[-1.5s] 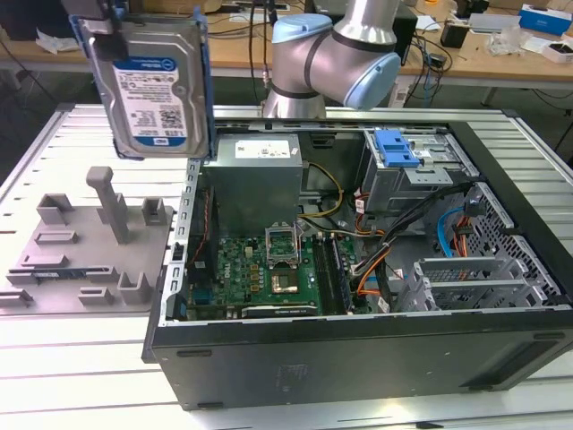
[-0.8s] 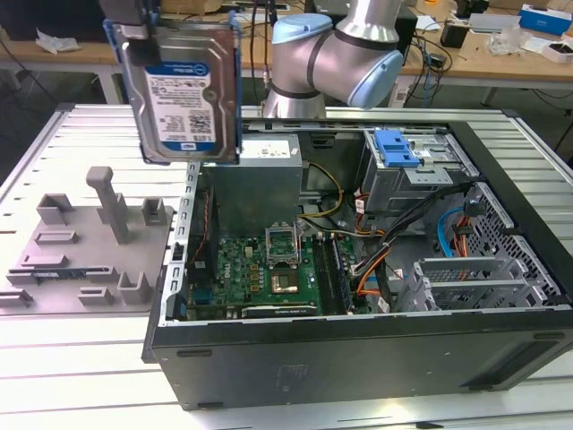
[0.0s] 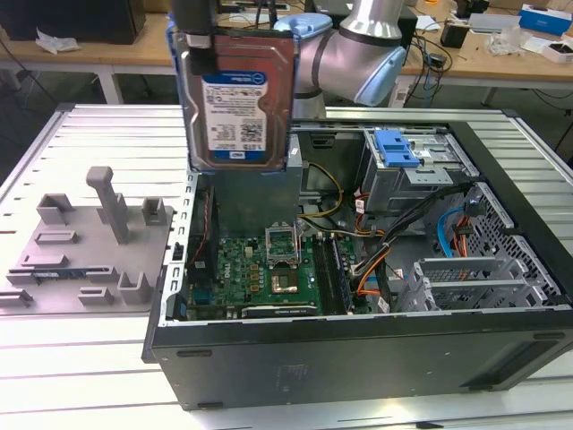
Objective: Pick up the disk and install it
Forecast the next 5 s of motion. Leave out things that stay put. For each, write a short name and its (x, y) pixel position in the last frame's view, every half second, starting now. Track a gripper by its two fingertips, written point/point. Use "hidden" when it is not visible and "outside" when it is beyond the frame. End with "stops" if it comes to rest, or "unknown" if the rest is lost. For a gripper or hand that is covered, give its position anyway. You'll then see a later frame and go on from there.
hard disk in blue caddy: (236, 99) (264, 103) (292, 108) (321, 112) (346, 116) (367, 121) (367, 121) (368, 122) (369, 125) (370, 127) (371, 133)
gripper: (201, 88)/(199, 102) (227, 89)/(226, 104) (249, 91)/(250, 106) (282, 93)/(285, 108) (307, 95)/(312, 110) (327, 97)/(332, 112) (327, 97)/(332, 112) (327, 97)/(332, 112) (327, 97)/(332, 112) (329, 104)/(334, 121) (330, 109)/(335, 127)

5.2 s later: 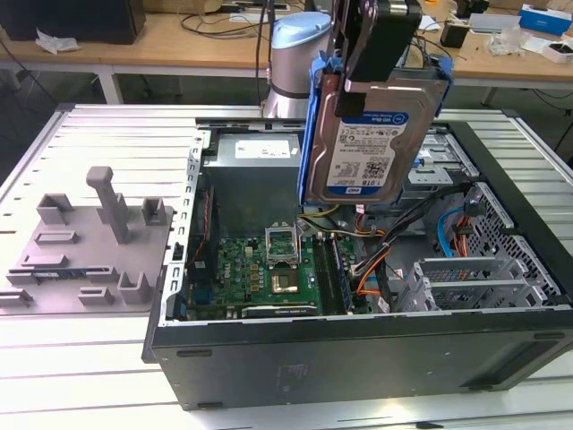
hard disk in blue caddy: (372, 135) (375, 144) (387, 152) (405, 160) (430, 167) (455, 174) (480, 181) (500, 187) (505, 188) (509, 190) (513, 192)
gripper: (330, 111)/(336, 129) (334, 122)/(340, 141) (347, 127)/(354, 147) (366, 134)/(374, 154) (385, 140)/(394, 160) (418, 146)/(429, 167) (459, 149)/(473, 170) (484, 150)/(498, 171) (494, 152)/(509, 173) stops

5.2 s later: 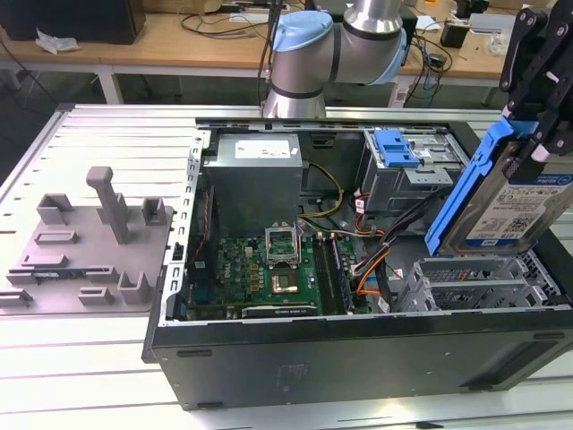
hard disk in blue caddy: (515, 193) (515, 195) (515, 198) (516, 202) (515, 204) (515, 207) (512, 211) (509, 216) (507, 220) (511, 216) (512, 215)
gripper: (494, 155)/(509, 176) (494, 156)/(509, 177) (494, 160)/(510, 181) (495, 164)/(511, 186) (494, 168)/(511, 190) (494, 171)/(510, 193) (492, 176)/(508, 197) (490, 182)/(506, 204) (488, 189)/(503, 211) (489, 186)/(504, 208) (491, 182)/(506, 204)

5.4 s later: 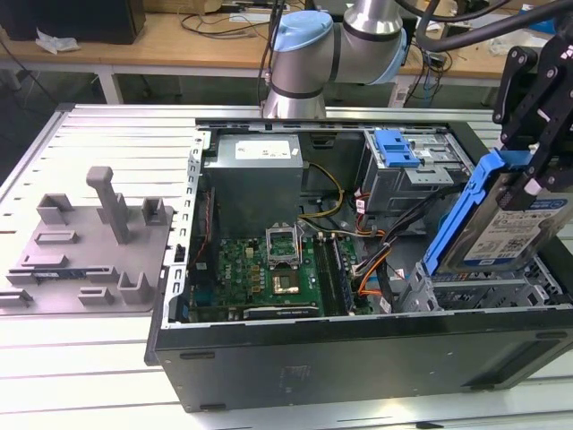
hard disk in blue caddy: (512, 215) (513, 216) (513, 218) (511, 220) (508, 223) (504, 229) (500, 236) (495, 245) (487, 255) (477, 267) (468, 279)
gripper: (491, 182)/(507, 204) (494, 183)/(509, 205) (493, 184)/(508, 207) (492, 186)/(507, 208) (490, 191)/(505, 213) (487, 197)/(501, 219) (484, 205)/(497, 226) (479, 214)/(492, 235) (476, 222)/(489, 244) (473, 226)/(489, 254) (471, 221)/(493, 259)

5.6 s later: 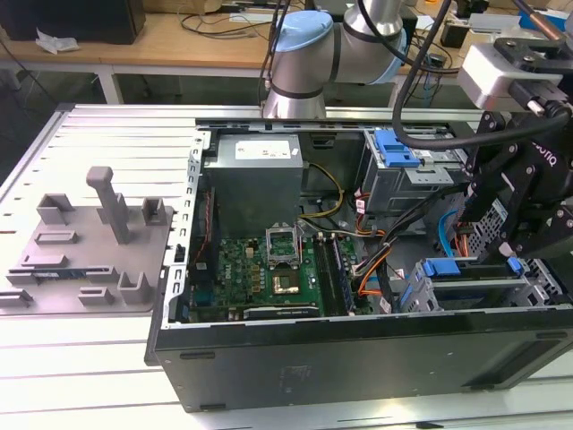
gripper: (471, 221)/(493, 259) (471, 221)/(493, 259) (470, 220)/(491, 257) (462, 207)/(483, 240) (450, 188)/(470, 217) (457, 180)/(477, 205) (457, 180)/(478, 203) (458, 184)/(477, 206) (454, 186)/(471, 207) (451, 182)/(468, 203) (449, 174)/(466, 189)

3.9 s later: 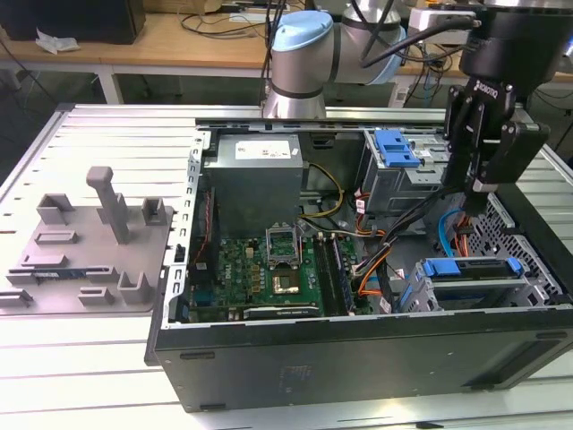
gripper: (454, 185)/(471, 207) (453, 184)/(470, 206) (448, 174)/(465, 190) (451, 173)/(469, 184) (456, 173)/(469, 179) (475, 171)/(489, 177) (483, 175)/(498, 181) (481, 179)/(495, 185) (478, 185)/(490, 190) stops

